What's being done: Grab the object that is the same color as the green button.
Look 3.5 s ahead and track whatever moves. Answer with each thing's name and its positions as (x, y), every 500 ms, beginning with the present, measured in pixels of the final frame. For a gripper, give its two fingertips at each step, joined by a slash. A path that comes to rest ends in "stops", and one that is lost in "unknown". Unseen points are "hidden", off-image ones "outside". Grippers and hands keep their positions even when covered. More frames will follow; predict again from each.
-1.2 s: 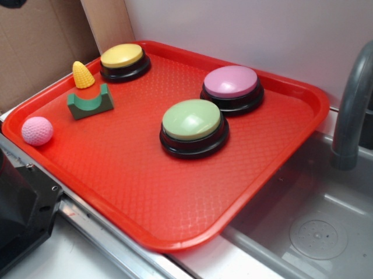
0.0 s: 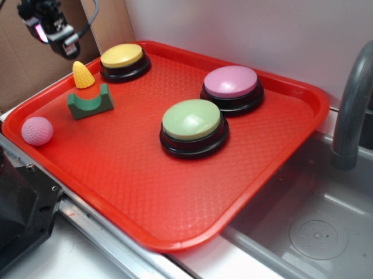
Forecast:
green arch block: (91, 104) (93, 104) (101, 101) (108, 97) (110, 97) (109, 97) (89, 86) (69, 74)
pink golf ball: (37, 131) (41, 128) (44, 126) (42, 126) (40, 126) stops
robot's right gripper: (53, 44)/(73, 56) (63, 88)/(76, 104) (85, 93)/(93, 111) (77, 56)/(84, 76) (106, 72)/(105, 95) (137, 95)/(133, 119) (135, 100)/(133, 119) (99, 64)/(104, 83)

